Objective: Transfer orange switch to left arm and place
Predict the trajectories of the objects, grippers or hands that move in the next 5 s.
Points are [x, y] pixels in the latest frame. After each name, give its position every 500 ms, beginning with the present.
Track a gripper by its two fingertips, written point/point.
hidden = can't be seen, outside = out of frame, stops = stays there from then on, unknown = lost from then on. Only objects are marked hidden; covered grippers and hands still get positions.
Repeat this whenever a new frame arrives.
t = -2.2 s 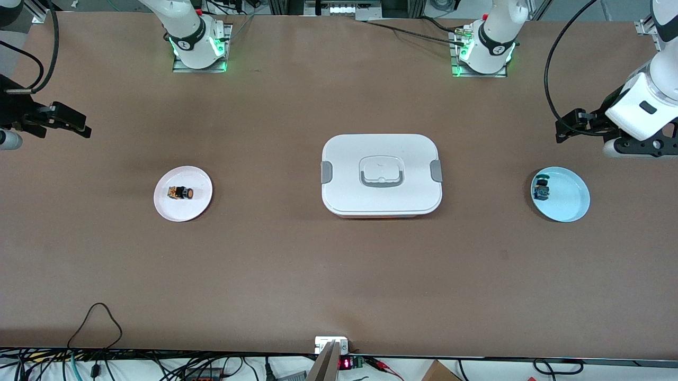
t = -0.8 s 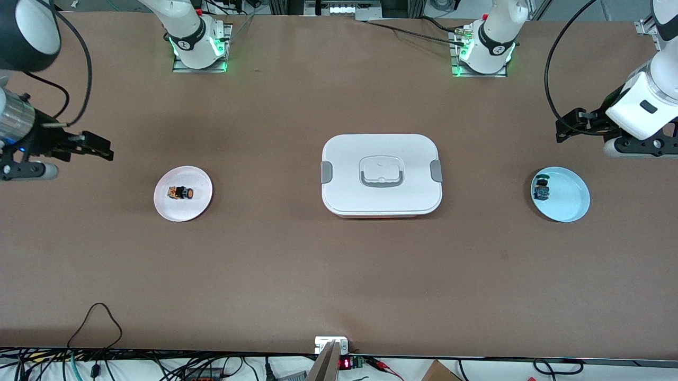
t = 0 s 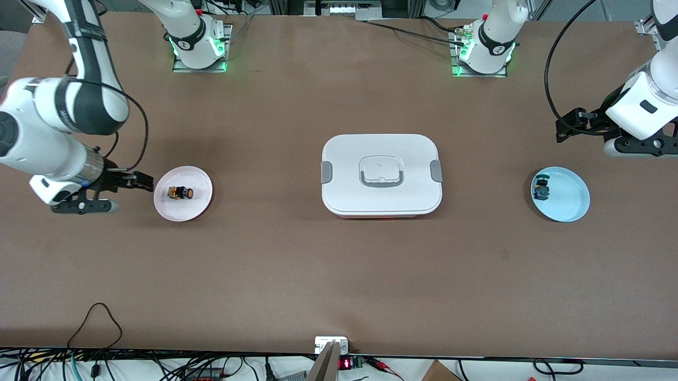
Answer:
robot's right gripper: [116, 189]/[149, 188] [140, 190]/[170, 189] [151, 193]/[179, 192] [159, 195]/[187, 194] [163, 196]/[190, 194] [166, 194]/[193, 193] [169, 192]/[195, 192] [173, 192]/[192, 192] [171, 195]/[191, 195] [164, 201]/[186, 198] [167, 205]/[192, 199]

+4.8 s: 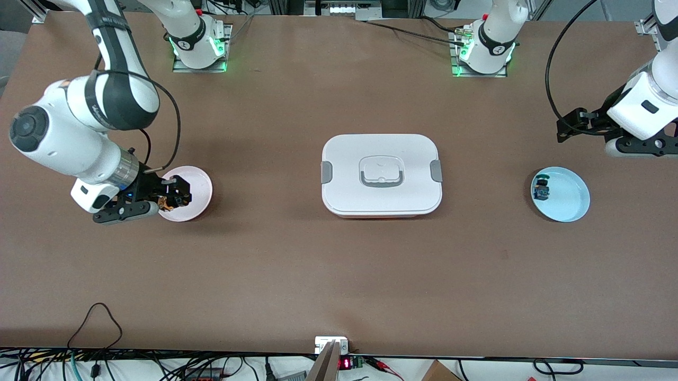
orange and black switch: [169, 200] [187, 196] [232, 182] [291, 157] [335, 141] [364, 120] [375, 121] [376, 119] stops
robot's left gripper: [559, 140]/[602, 141] [559, 139]/[602, 140] [539, 115]/[578, 117] [519, 98]/[542, 107] [485, 101]/[489, 115] [437, 118]/[435, 130] [385, 118]/[383, 129] [384, 124]/[384, 137] [375, 123]/[375, 133] [373, 124]/[373, 130] [373, 120]/[374, 126]
robot's right gripper: [164, 204]/[188, 199] [177, 205]/[202, 192] [227, 195]/[246, 171] [291, 175]/[300, 142] [341, 160]/[345, 126] [371, 140]/[372, 105] [383, 139]/[383, 105] [384, 139]/[384, 104] [385, 138]/[385, 103] [385, 138]/[385, 103] [380, 144]/[381, 97]

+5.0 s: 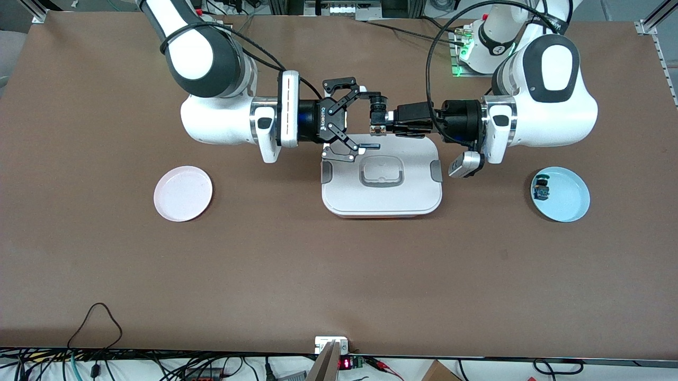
orange and black switch: [378, 116] [411, 126] [470, 140] [524, 155] hidden hidden [567, 195] stops
robot's left gripper: [373, 120]/[374, 126] [403, 128]/[406, 135] [463, 140]/[473, 148] [533, 161]/[543, 172] [575, 181]/[580, 194] [565, 190]/[568, 201] [558, 191]/[560, 203] [560, 191]/[562, 203] [567, 187]/[571, 210] [596, 174]/[601, 205] [592, 149]/[616, 178]
robot's right gripper: [380, 144]/[381, 97] [354, 156]/[357, 108] [293, 178]/[296, 134] [246, 182]/[250, 143] [227, 170]/[239, 141] [198, 158]/[222, 148] [141, 154]/[175, 150] [69, 175]/[108, 176] [67, 168]/[105, 171] [55, 169]/[94, 172] [49, 158]/[90, 160]

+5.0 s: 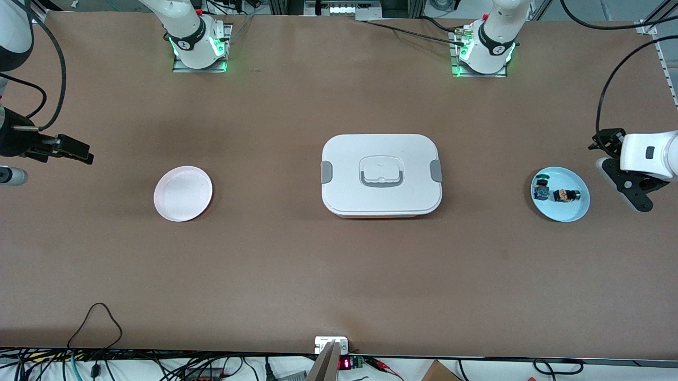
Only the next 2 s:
robot's left gripper: [592, 149]/[616, 178] [563, 158]/[603, 175] [577, 146]/[622, 150] [570, 145]/[613, 148] [571, 145]/[614, 148]
robot's right gripper: [49, 158]/[90, 160] [49, 153]/[91, 154] [53, 152]/[95, 152] stops

